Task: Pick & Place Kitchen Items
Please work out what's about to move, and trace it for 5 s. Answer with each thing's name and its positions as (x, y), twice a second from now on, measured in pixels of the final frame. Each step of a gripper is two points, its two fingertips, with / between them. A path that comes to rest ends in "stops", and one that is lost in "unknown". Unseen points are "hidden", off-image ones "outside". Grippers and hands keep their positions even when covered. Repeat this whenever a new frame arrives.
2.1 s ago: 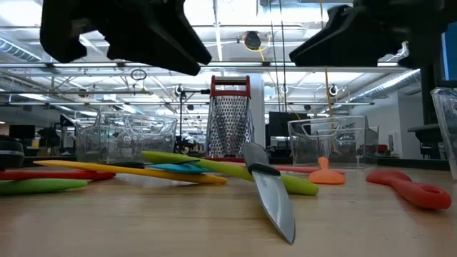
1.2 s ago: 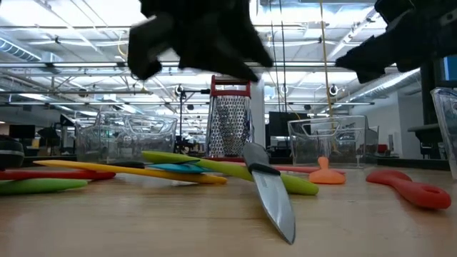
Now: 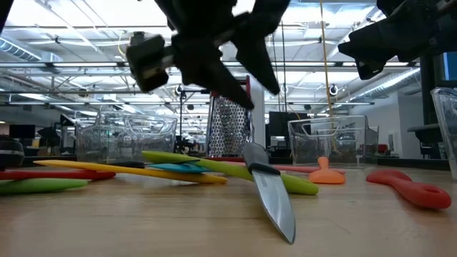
knife with gray and black handle: (271, 189) (271, 189) (271, 189) (271, 189) (271, 189) (269, 166) (277, 190) (296, 186) (310, 184) (324, 182) (331, 166)
robot's left gripper: (278, 97)/(255, 112) (270, 124)/(246, 139) (269, 128)/(244, 142) (269, 128)/(243, 143) (269, 128)/(243, 143) (273, 143)/(248, 158) (276, 141)/(250, 156) (282, 158)/(258, 174) (278, 161)/(262, 171) (273, 161)/(266, 166) (266, 100)/(259, 105)

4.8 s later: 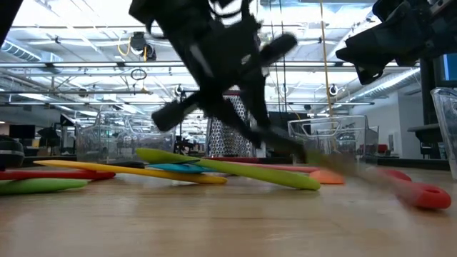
knife with gray and black handle: (331, 166) hidden hidden hidden (220, 33) (180, 58) (140, 82) (119, 87) (125, 100) (122, 118) (118, 135)
robot's left gripper: (271, 137)/(263, 143) outside outside outside (213, 48)/(218, 44) (173, 72)/(177, 71) (122, 83)/(128, 83) (104, 82)/(110, 83) (110, 96)/(115, 97) (100, 119)/(105, 121) (110, 131)/(116, 132)
robot's right gripper: (345, 45)/(337, 54) (345, 43)/(337, 52) (345, 44)/(337, 53) (345, 44)/(336, 52) (347, 50)/(337, 54) (370, 41)/(354, 44) (374, 58)/(358, 61) (375, 64)/(359, 66) stops

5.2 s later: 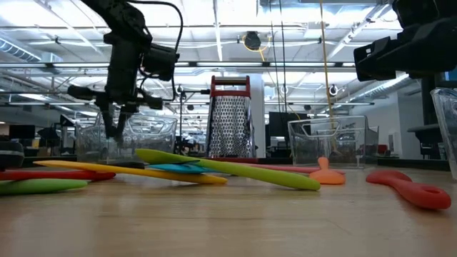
knife with gray and black handle: (117, 142) (119, 147) (122, 152) stops
robot's left gripper: (108, 141)/(113, 141) (115, 147)/(121, 148) (111, 147)/(126, 148) (133, 103)/(147, 99) (124, 61)/(138, 51) (129, 50)/(134, 45) (123, 58)/(124, 58) (116, 66)/(116, 65) stops
robot's right gripper: (375, 63)/(359, 67) (375, 63)/(359, 67) (375, 63)/(359, 67) (375, 63)/(359, 67) (375, 63)/(359, 67) (374, 62)/(359, 66) (353, 62)/(342, 64) (345, 50)/(334, 53) (325, 105)/(316, 104) (334, 150)/(323, 145) (332, 164)/(314, 153)

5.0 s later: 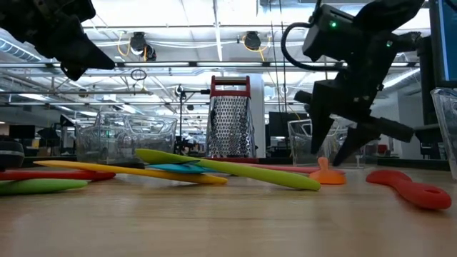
orange spatula: (326, 173) (328, 173) (328, 173) (312, 167) (286, 158) (270, 125) (272, 56) (294, 22) (340, 40) (358, 46) hidden
robot's right gripper: (332, 164)/(314, 153) (325, 165)/(307, 154) (324, 172)/(306, 161) (317, 172)/(307, 165) (312, 168)/(310, 167) (304, 150)/(302, 148) (281, 77)/(280, 77) (311, 34)/(312, 37) (363, 48)/(365, 50) (407, 42)/(408, 45) outside

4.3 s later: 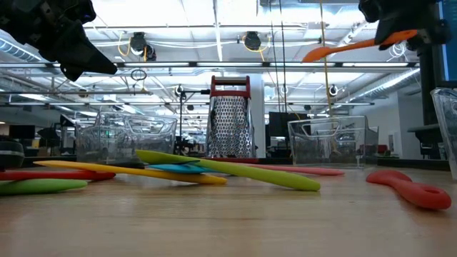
robot's right gripper: (381, 45)/(383, 48) outside outside outside outside outside outside outside outside outside outside

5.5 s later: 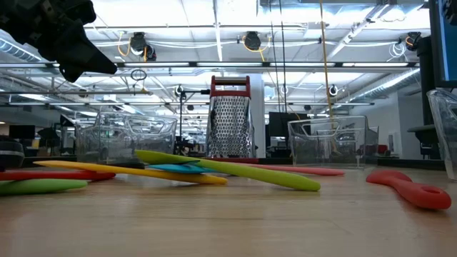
robot's right gripper: outside outside outside outside (301, 35)/(300, 35) (263, 79)/(262, 80) (260, 143)/(247, 143) (257, 165)/(246, 163) (254, 126)/(246, 133) (252, 167)/(246, 170) (246, 193)/(244, 191)

